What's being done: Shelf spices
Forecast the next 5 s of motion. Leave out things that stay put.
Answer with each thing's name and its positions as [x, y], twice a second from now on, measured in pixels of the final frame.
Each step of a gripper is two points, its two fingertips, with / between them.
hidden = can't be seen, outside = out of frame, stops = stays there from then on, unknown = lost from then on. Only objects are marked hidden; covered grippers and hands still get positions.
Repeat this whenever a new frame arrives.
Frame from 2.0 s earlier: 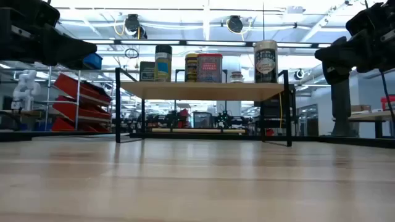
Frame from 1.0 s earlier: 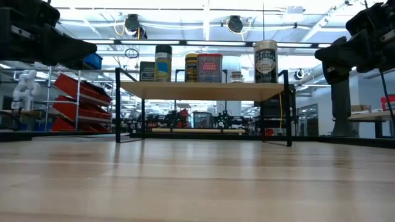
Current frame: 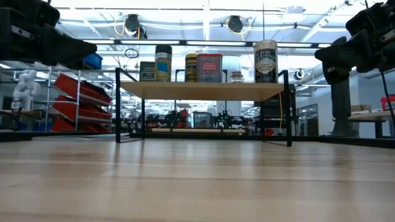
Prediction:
robot's right gripper: [315, 56]/[315, 56] [315, 56]/[315, 56] [315, 56]/[315, 56] [315, 56]/[315, 56] [315, 56]/[315, 56] [315, 56]/[315, 56] [315, 56]/[315, 56] [315, 56]/[315, 56] [315, 56]/[315, 56] [315, 55]/[315, 55] [315, 48]/[315, 48]

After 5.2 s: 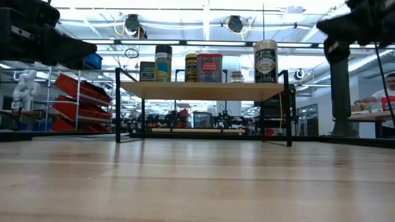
robot's left gripper: [96, 51]/[95, 50] [96, 51]/[95, 50] [97, 45]/[95, 45] [97, 41]/[96, 40] [95, 21]/[94, 19] outside outside outside outside outside outside
robot's right gripper: [316, 26]/[316, 26] outside outside outside outside outside outside outside outside outside outside/[272, 1]

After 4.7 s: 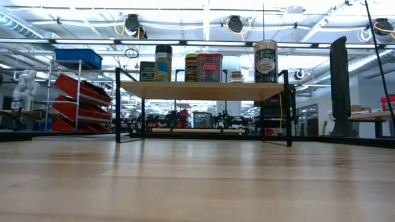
furikake seasoning jar: [266, 62] [266, 62] [266, 62] [266, 62] [266, 62] [266, 61] [266, 59] [271, 47] [282, 19] [298, 31] [315, 70]
robot's right gripper: outside [265, 7]/[265, 16] [263, 26]/[263, 37] [261, 35]/[261, 46] [258, 49]/[258, 57] [262, 51]/[261, 58] [262, 52]/[261, 58] [264, 29]/[262, 39] outside/[275, 12] outside/[289, 15] [321, 59]/[306, 75]

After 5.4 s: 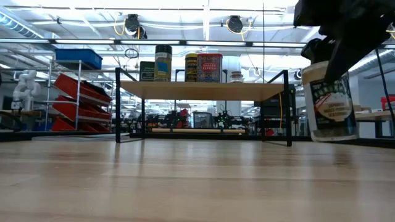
furikake seasoning jar: [330, 102] [331, 116] stops
red smoked paprika tin: [210, 68] [210, 68] [210, 68] [210, 68] [210, 68] [210, 68] [210, 68] [210, 68] [209, 66] [209, 63] [208, 60]
robot's left gripper: outside outside outside outside outside outside outside outside outside outside [177, 5]/outside
robot's right gripper: [326, 83]/[310, 89] [328, 99]/[314, 101] [333, 103]/[319, 103] [336, 84]/[321, 90] [306, 34]/[301, 48] [265, 3]/[268, 16] [230, 30]/[232, 38] [216, 51]/[218, 56] [210, 59]/[213, 62] [210, 59]/[212, 63] [210, 53]/[211, 59]

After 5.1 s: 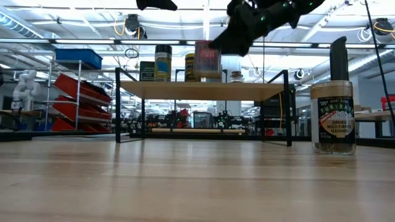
red smoked paprika tin: [208, 59] [206, 32] [204, 22] [203, 20] [204, 21] [194, 28] [153, 23] [101, 8] [78, 9] [71, 45] [69, 75]
robot's left gripper: [178, 7]/outside [187, 7]/outside [201, 20]/outside [202, 18]/[206, 1] [202, 17]/[205, 5] [197, 24]/[198, 12] [159, 33]/[156, 18] [101, 13]/outside [89, 6]/outside [74, 53]/[66, 48] [69, 72]/[61, 66]
robot's right gripper: [210, 46]/[211, 52] [211, 15]/[210, 25] [210, 3]/[207, 14] [210, 5]/[208, 16] [211, 5]/[208, 16] outside/[210, 14] outside outside outside outside outside

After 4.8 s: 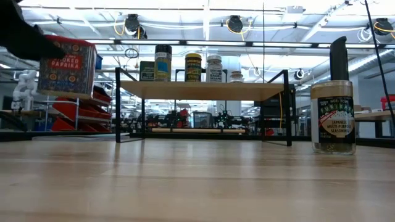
red smoked paprika tin: [67, 67] [73, 87] [87, 94] [102, 107] [100, 116] [102, 121] stops
robot's left gripper: [70, 63]/[62, 55] [74, 82]/[67, 76] [89, 88]/[84, 84] [103, 101]/[100, 99] [102, 108]/[97, 109] [104, 113]/[99, 114] [106, 109]/[100, 110] [112, 98]/[106, 101] [118, 55]/[116, 49] [126, 25]/[126, 12] [126, 25]/[126, 12]
robot's right gripper: outside outside outside outside outside outside outside [232, 9]/[235, 22] [237, 39]/[238, 48] [227, 72]/[230, 78] [230, 77]/[232, 82]

